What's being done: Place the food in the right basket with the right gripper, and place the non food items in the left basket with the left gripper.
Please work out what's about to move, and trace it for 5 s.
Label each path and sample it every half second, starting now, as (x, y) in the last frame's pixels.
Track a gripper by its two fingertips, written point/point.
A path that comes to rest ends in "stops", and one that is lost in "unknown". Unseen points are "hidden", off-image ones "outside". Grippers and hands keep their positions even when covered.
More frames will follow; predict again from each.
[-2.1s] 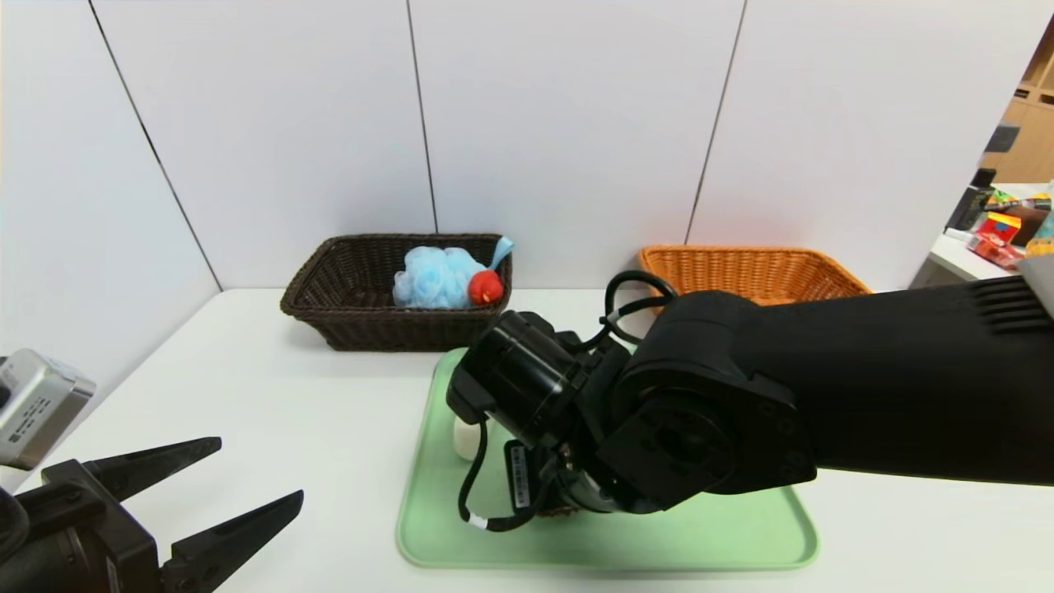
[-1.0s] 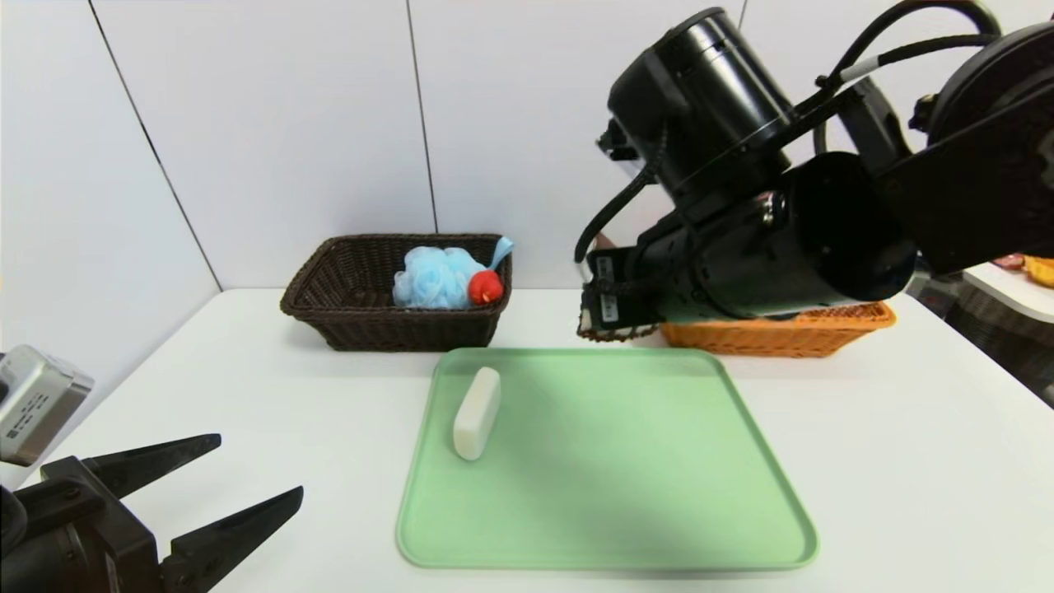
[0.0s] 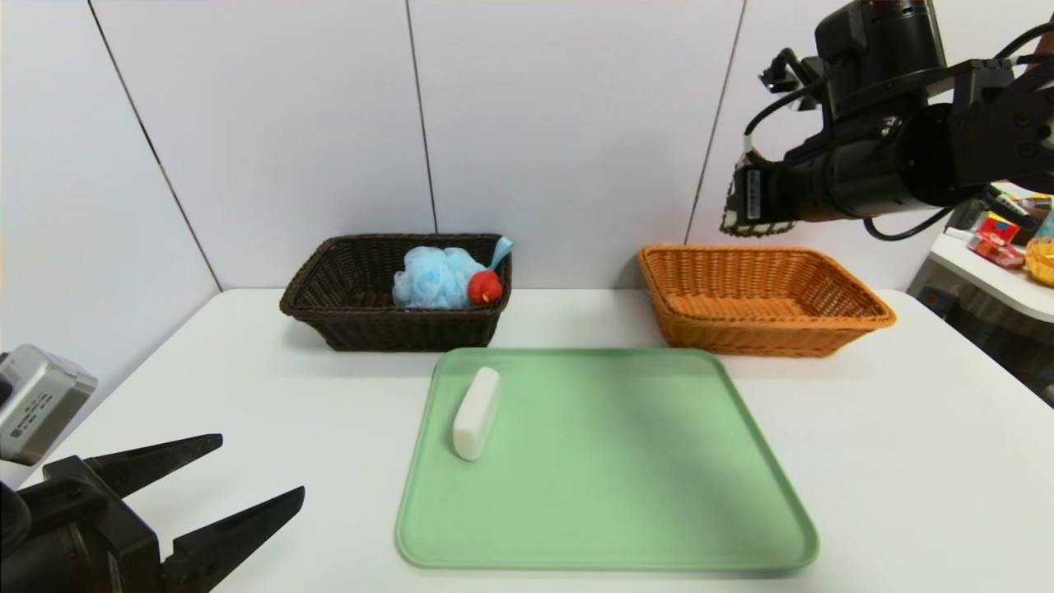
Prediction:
chocolate cake slice: (754, 201) (774, 210) (774, 229) (780, 238) (770, 249) (764, 266) (756, 280) (748, 294) (747, 301) stops
robot's right gripper: (740, 206)/(781, 201) (761, 216)/(800, 212) (759, 235)/(796, 231) (765, 241)/(802, 239) (755, 248)/(791, 246) (747, 266)/(780, 263) (741, 282)/(774, 279) (734, 292)/(766, 290) (729, 296)/(766, 293) (723, 293)/(779, 288) (731, 269)/(798, 260)

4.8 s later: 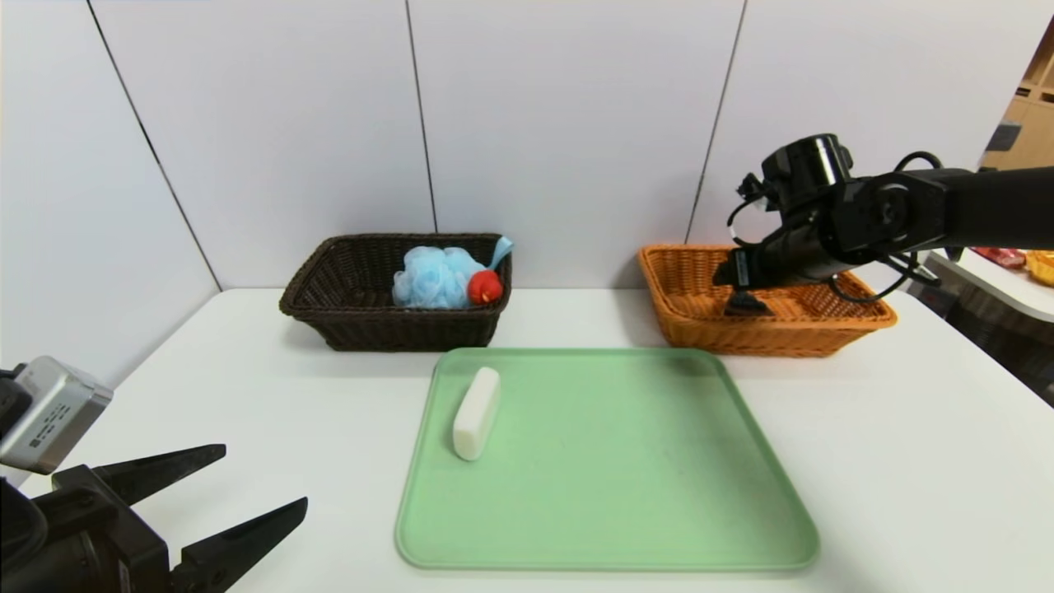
robot's left gripper: (224, 455)/(302, 502) (224, 454)/(302, 501) (224, 448)/(302, 495) (224, 457)/(302, 504) (240, 436)/(318, 482) (333, 384)/(422, 413) (427, 393)/(519, 417) (449, 392)/(534, 411) (432, 371)/(511, 386) (437, 388)/(514, 404) (439, 398)/(514, 414)
robot's right gripper: (725, 283)/(788, 276) (740, 230)/(816, 218) (783, 240)/(873, 222) (811, 384)/(899, 350) (810, 429)/(895, 387) (800, 463)/(881, 415) (791, 473)/(870, 423) (793, 487)/(871, 435) (794, 492)/(872, 438) (795, 496)/(872, 442) (794, 502)/(871, 446)

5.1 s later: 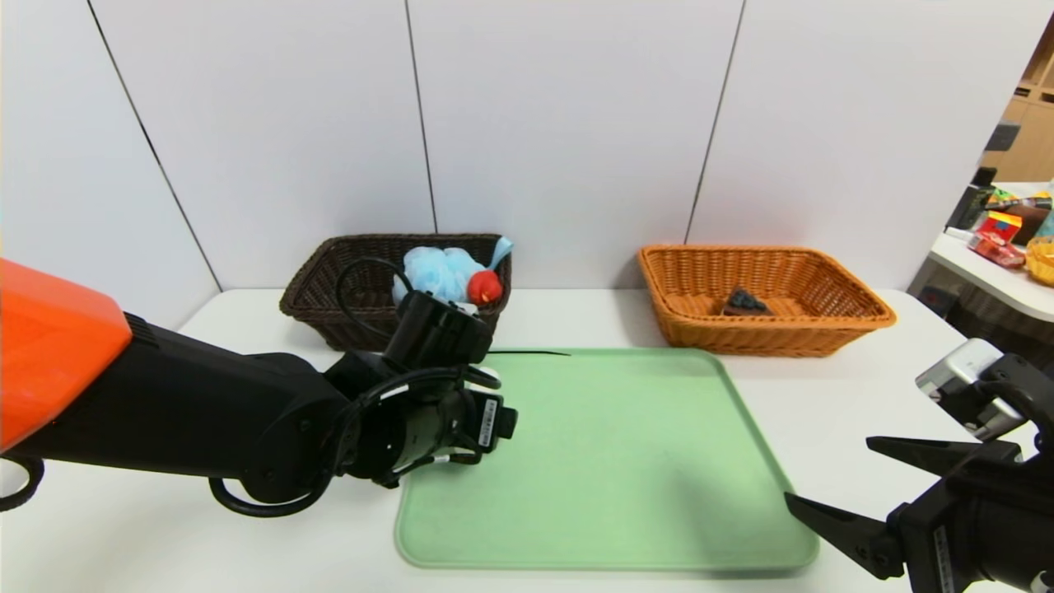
white soap bar: (476, 412) (476, 412) (473, 411) (462, 386) (427, 320) (353, 208) (354, 215) (356, 222) (360, 248) (364, 273) (366, 293)
robot's left gripper: (438, 399)/(513, 414) (439, 401)/(501, 412) (456, 404)/(477, 408) (456, 386)/(478, 390) (425, 321)/(450, 326) (349, 200)/(375, 204) (339, 171)/(361, 174) (354, 212)/(374, 215) (367, 248)/(385, 251) (368, 269)/(385, 271) (370, 279)/(388, 281)
robot's right gripper: (794, 502)/(871, 446) (794, 502)/(871, 446) (794, 502)/(871, 446) (794, 507)/(871, 450) (790, 505)/(865, 448) (789, 506)/(864, 448) (788, 512)/(861, 451) (790, 515)/(863, 453) (790, 518)/(863, 455) stops

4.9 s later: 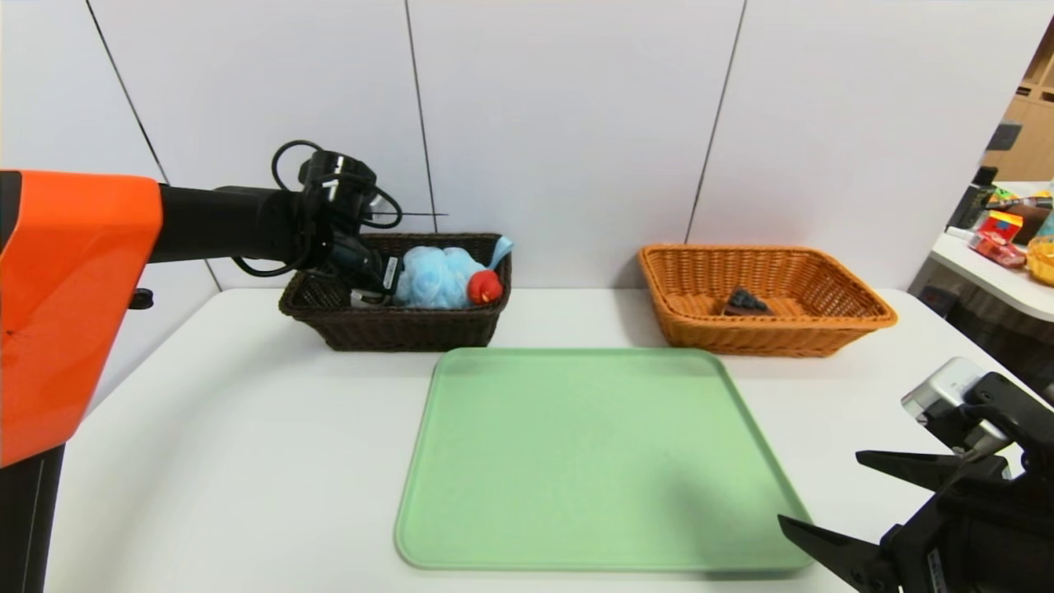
robot's left gripper: (370, 279)/(388, 281) (363, 271)/(398, 276) (348, 262)/(401, 271) (314, 251)/(382, 262) (252, 271)/(335, 285) (162, 335)/(264, 347) (96, 399)/(210, 400) (31, 434)/(154, 420) outside/(94, 430) outside/(67, 467) outside/(63, 529)
robot's right gripper: (788, 524)/(861, 461) (788, 528)/(861, 464) (788, 531)/(861, 467) (787, 525)/(859, 462) (781, 489)/(856, 430) (807, 449)/(894, 406) (864, 429)/(972, 401) (939, 418)/outside (998, 427)/outside (1048, 451)/outside outside

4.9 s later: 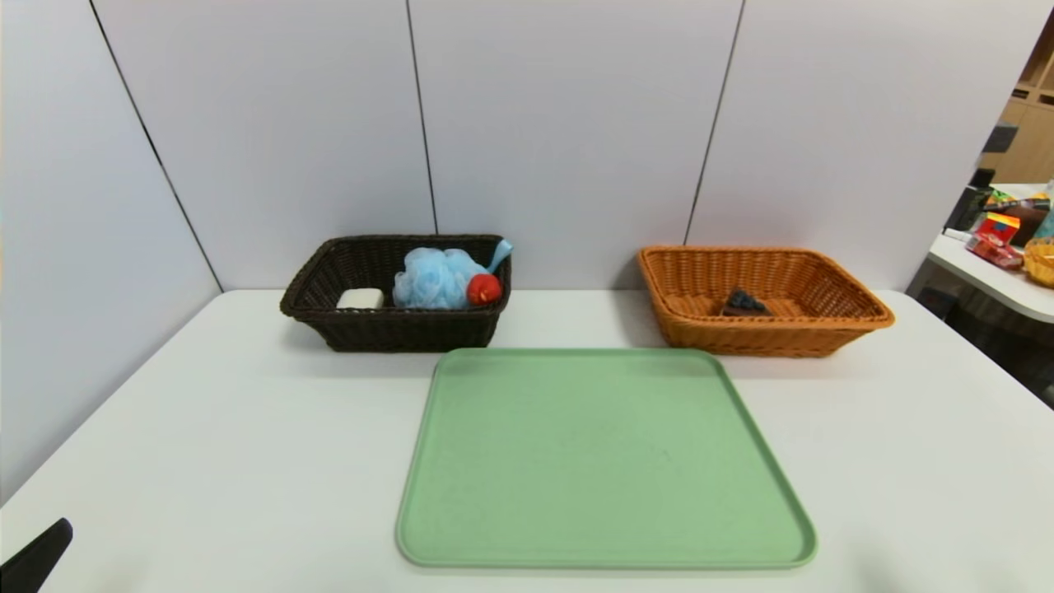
robot's left gripper: outside/(62, 522) outside/(59, 566) outside/(60, 589) outside outside outside outside outside outside outside outside

